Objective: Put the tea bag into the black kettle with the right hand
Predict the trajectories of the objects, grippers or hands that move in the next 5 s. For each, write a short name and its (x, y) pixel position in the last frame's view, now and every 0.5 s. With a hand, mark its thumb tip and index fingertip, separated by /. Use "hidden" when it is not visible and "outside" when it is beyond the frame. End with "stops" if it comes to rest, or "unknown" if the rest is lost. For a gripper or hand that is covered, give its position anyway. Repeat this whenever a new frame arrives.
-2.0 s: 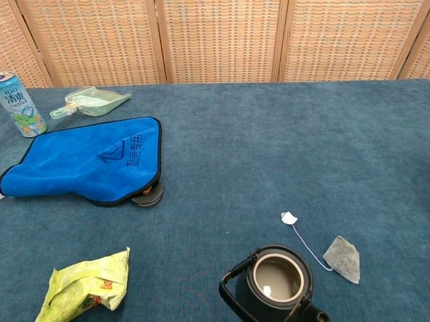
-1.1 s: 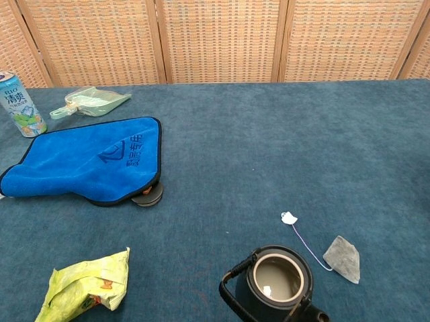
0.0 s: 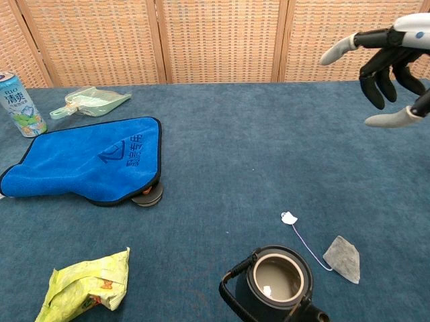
right robot hand: (366, 122)/(322, 62) (319, 155)/(279, 119) (305, 184)/(275, 159) (308, 205)/(280, 182) (304, 221)/(279, 201) (299, 229)/(276, 208) (297, 230)/(277, 212) (295, 228)/(277, 211) (294, 229)/(279, 213) stops

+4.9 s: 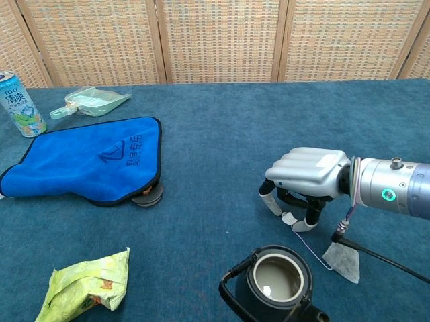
grey tea bag: (343, 259) (343, 259) (343, 259) (343, 259) (343, 259) (343, 259) (341, 256) (339, 242) (326, 230) (311, 236) (306, 236)
right robot hand: (293, 229)/(279, 215) (292, 227)/(279, 213) (291, 227)/(277, 213) (290, 227)/(279, 213) (290, 226)/(283, 213) (285, 216)/(281, 208) (284, 200)/(282, 197) (303, 169)/(300, 165) (328, 154)/(324, 150) (325, 155)/(322, 151) (333, 149)/(330, 145)

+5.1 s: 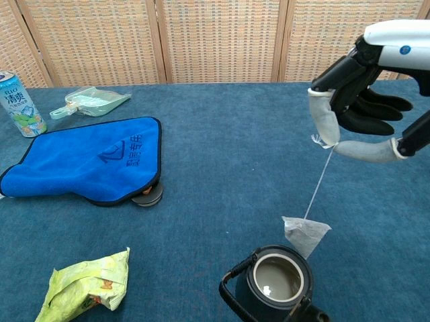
grey tea bag: (305, 235) (308, 258) (291, 255) (294, 265) (281, 272) (276, 274) stops
right robot hand: (335, 148)/(332, 144) (334, 163)/(331, 159) (329, 164)/(325, 161) (321, 178)/(317, 174) (318, 206)/(314, 204) (324, 223)/(320, 219) (325, 184)/(259, 165) (329, 213)/(258, 208) (327, 240)/(261, 246) (328, 263)/(271, 274) (329, 265)/(276, 276)

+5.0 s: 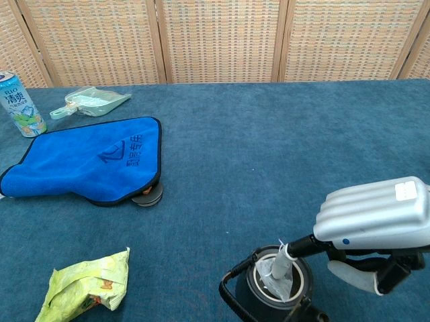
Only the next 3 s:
right robot hand: (329, 265)/(276, 276) (335, 274)/(284, 286) (332, 233)/(278, 242) (351, 147)/(298, 143) (382, 101)/(344, 80) outside outside

